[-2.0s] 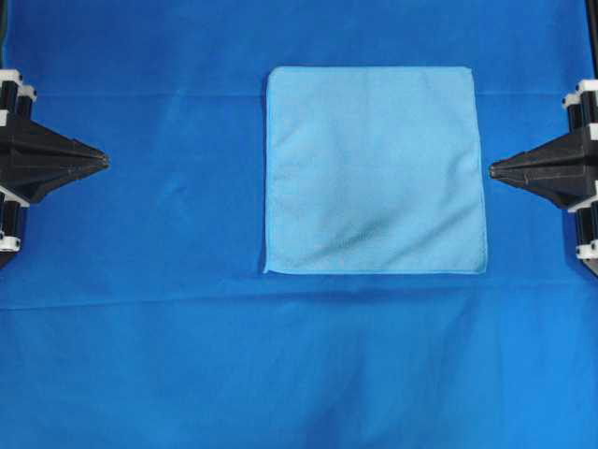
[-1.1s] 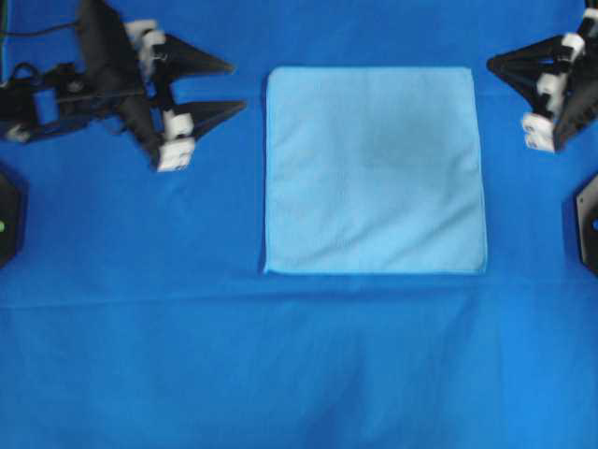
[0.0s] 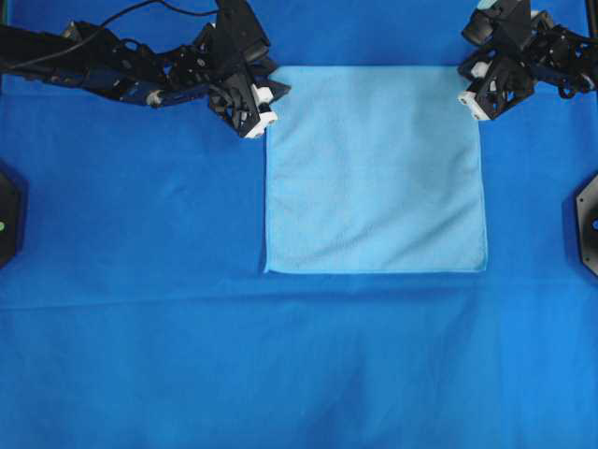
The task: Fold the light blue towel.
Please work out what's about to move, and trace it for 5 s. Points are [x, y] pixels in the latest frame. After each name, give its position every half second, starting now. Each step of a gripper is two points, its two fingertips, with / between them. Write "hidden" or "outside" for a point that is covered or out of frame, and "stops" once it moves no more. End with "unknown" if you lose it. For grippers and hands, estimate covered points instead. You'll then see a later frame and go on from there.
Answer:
light blue towel: [375, 171] [375, 170] [374, 187] [374, 203] [374, 217] [375, 221] [374, 224] [376, 226] [376, 223] [377, 221] [378, 214]
robot's left gripper: [284, 70]/[293, 88] [288, 80]/[289, 83] [288, 76]/[290, 80] [280, 156]/[281, 160] [279, 252]/[278, 257] [289, 254]/[289, 258] [279, 232]/[274, 274] [284, 179]/[284, 221] [285, 161]/[286, 200] [282, 173]/[283, 192] [283, 182]/[283, 186]
robot's right gripper: [456, 73]/[472, 54] [460, 69]/[470, 57] [466, 65]/[476, 52] [469, 144]/[477, 130] [472, 225]/[478, 211] [476, 238]/[481, 224] [455, 261]/[471, 212] [463, 200]/[485, 153] [458, 186]/[481, 142] [460, 178]/[473, 150] [457, 169]/[464, 154]

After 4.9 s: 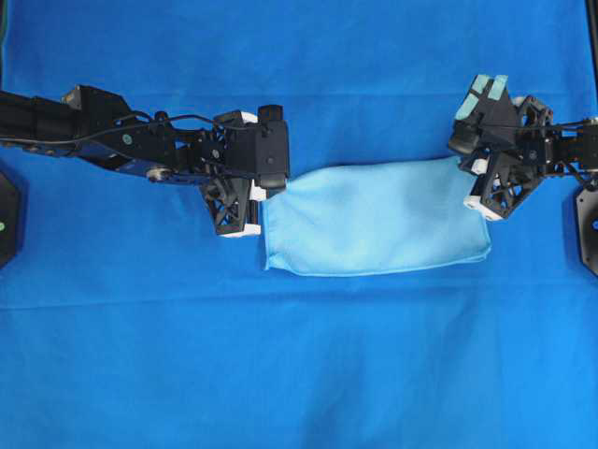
light blue towel: [377, 219] [379, 190] [382, 165] [388, 169] [381, 159] [401, 158] [401, 164] [376, 169] [365, 169] [357, 170] [349, 177]
robot's left gripper: [283, 183]/[283, 187] [281, 164]/[281, 168] [280, 150]/[280, 154] [304, 209]/[304, 214] [360, 249]/[359, 255] [396, 251]/[395, 256] [440, 263]/[440, 268] [360, 258]/[359, 263] [337, 258]/[336, 264] [342, 236]/[338, 294] [311, 212]/[303, 278]
robot's right gripper: [458, 171]/[465, 156] [473, 147]/[481, 130] [491, 136]/[500, 119] [461, 88]/[472, 71] [389, 37]/[399, 20] [387, 35]/[398, 18] [426, 47]/[438, 31] [342, 60]/[351, 44] [324, 64]/[332, 48] [317, 71]/[336, 22] [343, 93]/[358, 39]

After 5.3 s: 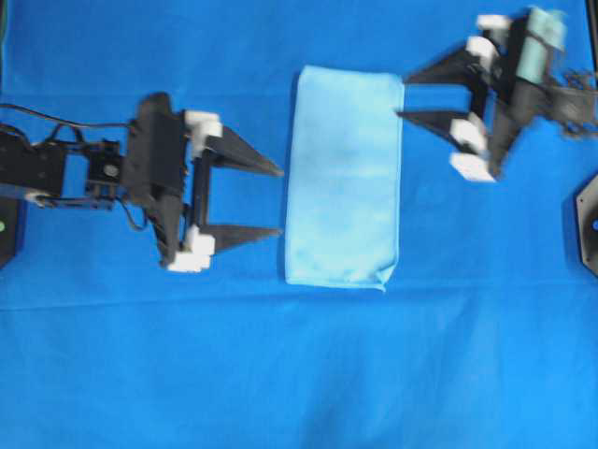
light blue towel: [344, 179] [344, 179] [344, 179] [344, 179] [344, 178] [344, 176] [344, 172] [343, 175] [342, 197] [342, 217] [340, 222]
robot's left gripper: [278, 168]/[275, 234] [233, 132]/[235, 197] [242, 126]/[245, 190] [293, 58]/[310, 110] [300, 53]/[320, 97] [308, 83]/[309, 87] [312, 76]/[314, 80] [307, 77]/[309, 81] [305, 155]/[305, 159] [301, 220]/[301, 225] [302, 248]/[301, 253]
robot's right gripper: [396, 126]/[408, 68] [438, 153]/[448, 97] [436, 143]/[447, 88] [406, 91]/[426, 47] [382, 95]/[401, 56] [381, 82]/[387, 68] [381, 77]/[388, 63] [381, 76]/[387, 61] [393, 146]/[398, 129] [396, 212]/[399, 196] [390, 237]/[393, 220]

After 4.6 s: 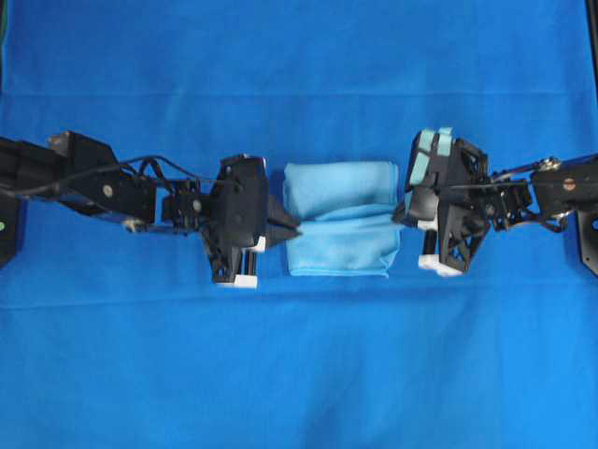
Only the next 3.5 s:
robot's left gripper: [302, 229]/[302, 233] [302, 248]/[301, 253] [301, 237]/[295, 277] [267, 230]/[258, 273] [181, 194]/[173, 241] [104, 177]/[97, 224] [99, 172]/[94, 218] [98, 171]/[94, 216]
robot's right gripper: [396, 222]/[399, 205] [388, 237]/[391, 220] [380, 278]/[384, 228] [417, 260]/[420, 205] [491, 209]/[494, 150] [512, 196]/[518, 141] stops

